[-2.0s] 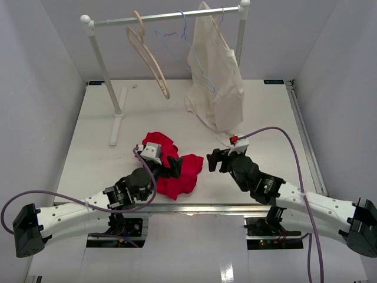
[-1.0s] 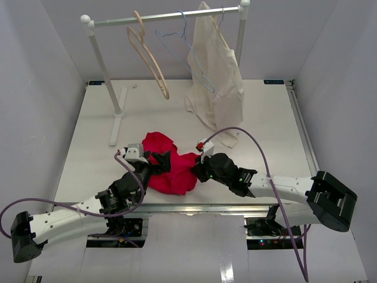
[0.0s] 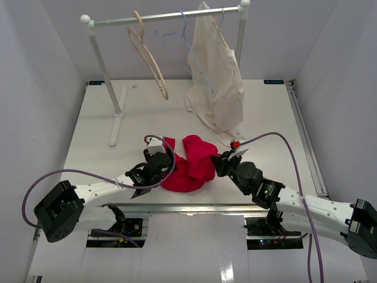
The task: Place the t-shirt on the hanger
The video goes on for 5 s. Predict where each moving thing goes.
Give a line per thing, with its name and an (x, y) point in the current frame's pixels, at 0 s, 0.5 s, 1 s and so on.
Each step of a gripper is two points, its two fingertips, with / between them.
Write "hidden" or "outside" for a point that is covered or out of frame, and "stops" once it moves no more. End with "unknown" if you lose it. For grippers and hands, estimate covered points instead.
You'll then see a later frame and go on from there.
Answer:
red t-shirt: (186, 164) (185, 164) (185, 164) (180, 155) (177, 149) (179, 155) (179, 159) (176, 159) (173, 160) (170, 160) (168, 159)
robot's left gripper: (160, 158)/(173, 157) (165, 157)/(180, 158) (172, 162)/(182, 163) (161, 137)/(161, 137) (125, 134)/(125, 134) (130, 143)/(130, 143) (113, 136)/(113, 136) (129, 147)/(129, 147) (124, 147)/(138, 139) (138, 150)/(151, 146) (144, 159)/(154, 156)
robot's right gripper: (212, 156)/(212, 156) (213, 156)/(213, 156) (213, 156)/(213, 156) (220, 144)/(220, 144) (233, 140)/(233, 140) (237, 141)/(237, 141) (242, 130)/(242, 130) (197, 132)/(197, 132) (180, 119)/(193, 116) (204, 147)/(216, 143) (209, 171)/(220, 166)

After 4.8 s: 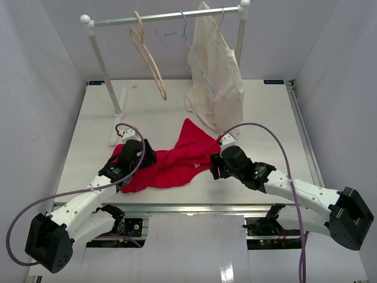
red t-shirt: (168, 160) (167, 157) (167, 153) (165, 151) (163, 149) (163, 148) (163, 149) (163, 149) (163, 149) (163, 150) (165, 152)
robot's left gripper: (143, 158)/(155, 154) (148, 159)/(148, 159) (149, 127)/(149, 127) (142, 128)/(155, 125) (165, 157)/(177, 158) (173, 168)/(184, 170) (171, 165)/(182, 166) (169, 166)/(181, 167) (170, 167)/(180, 168) (172, 168)/(172, 168) (174, 169)/(174, 169)
robot's right gripper: (211, 170)/(222, 165) (207, 170)/(219, 166) (206, 167)/(218, 163) (206, 168)/(218, 163) (209, 159)/(216, 156) (211, 155)/(211, 155) (208, 156)/(208, 156) (209, 156)/(209, 156) (209, 155)/(209, 155) (209, 155)/(209, 155) (205, 159)/(214, 156)

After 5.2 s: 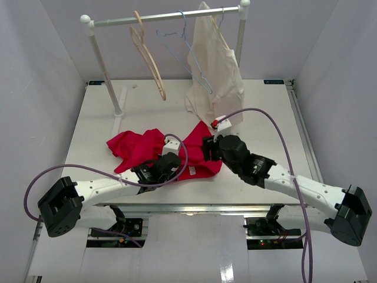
blue wire hanger: (186, 55) (186, 55) (185, 54) (181, 51) (190, 53) (204, 56) (212, 103) (210, 136) (208, 146) (206, 150) (203, 154)
robot's left gripper: (174, 169)/(174, 169) (171, 170)/(171, 170) (172, 171)/(172, 171) (172, 171)/(172, 171) (172, 170)/(172, 170) (173, 170)/(173, 170) (170, 159)/(170, 159) (168, 149)/(168, 149) (166, 144)/(166, 144) stops
robot's right gripper: (201, 147)/(213, 142) (195, 80)/(212, 71) (191, 75)/(201, 68) (196, 77)/(196, 77) (207, 68)/(207, 68) (218, 77)/(218, 77) (234, 139)/(234, 139) (236, 163)/(236, 163) (236, 171)/(236, 171) (236, 173)/(236, 173) (233, 176)/(233, 176)

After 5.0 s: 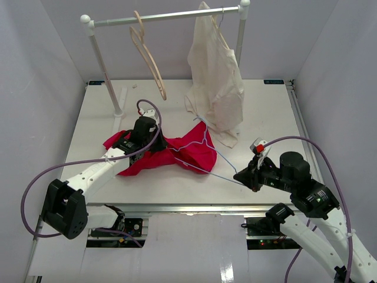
red t-shirt: (163, 152) (168, 152) (165, 155) (164, 153) (164, 156) (162, 167) (159, 172) (160, 174) (161, 173) stops
blue wire hanger: (204, 154) (189, 150) (185, 150) (186, 149) (186, 154) (184, 160) (179, 164) (182, 163) (179, 147) (176, 147) (176, 146)
robot's left gripper: (166, 143)/(166, 143) (179, 134)/(179, 134) (179, 130)/(185, 131) (163, 127)/(174, 132) (159, 126)/(167, 142) (171, 144)/(172, 152) (173, 159)/(173, 159) (175, 157)/(175, 157) (168, 145)/(168, 145) stops
robot's right gripper: (233, 176)/(233, 176) (217, 166)/(217, 166) (211, 167)/(211, 167) (213, 167)/(213, 167) (213, 172)/(213, 172) (213, 176)/(213, 176) (210, 173)/(210, 173) (211, 170)/(212, 166) (214, 154)/(221, 145) (198, 163)/(206, 156) (192, 169)/(198, 166)

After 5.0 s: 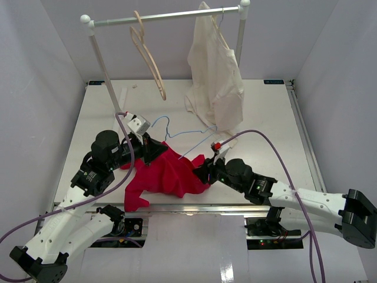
red t-shirt: (164, 175) (164, 175) (167, 172) (171, 173) (176, 177) (178, 177) (177, 179) (178, 176) (190, 166) (196, 164) (201, 167)
blue wire hanger: (176, 146) (178, 149) (175, 158) (177, 163) (183, 168) (184, 168) (187, 169) (199, 163) (210, 150) (215, 149) (219, 153)
robot's left gripper: (167, 146)/(167, 146) (168, 147)/(168, 147) (166, 159)/(166, 159) (171, 161)/(171, 161) (178, 166)/(178, 166) (180, 168)/(180, 168) (179, 162)/(179, 162) (171, 146)/(174, 151) (151, 140)/(159, 145) (146, 140)/(156, 145) (147, 137)/(147, 137)
robot's right gripper: (193, 170)/(198, 166) (201, 164)/(201, 164) (228, 140)/(228, 140) (210, 139)/(210, 139) (199, 166)/(203, 156) (178, 159)/(180, 147) (177, 154)/(177, 154) (190, 154)/(190, 154) (202, 132)/(202, 132) (209, 133)/(209, 133) (213, 135)/(213, 135)

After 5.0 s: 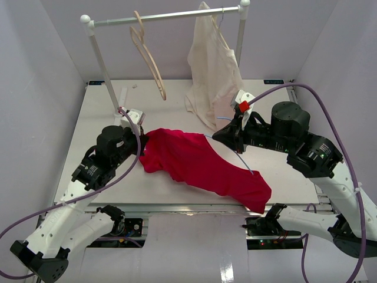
red t-shirt: (201, 167) (199, 168) (202, 174) (203, 174) (201, 174) (199, 175) (199, 175) (199, 175) (198, 177) stops
blue wire hanger: (220, 153) (215, 154) (215, 160) (207, 154) (202, 153) (200, 153) stops
robot's left gripper: (147, 137)/(147, 137) (134, 129)/(134, 129) (134, 129)/(142, 129) (160, 135)/(164, 140) (171, 136)/(174, 144) (181, 140)/(186, 150) (180, 139)/(184, 146) (183, 143)/(183, 143) (174, 135)/(174, 135) (179, 138)/(187, 148) (174, 141)/(183, 148)
robot's right gripper: (213, 135)/(213, 135) (213, 141)/(213, 141) (213, 145)/(213, 145) (203, 138)/(203, 138) (199, 137)/(199, 137) (197, 138)/(197, 138) (196, 138)/(196, 138) (196, 138)/(196, 138) stops

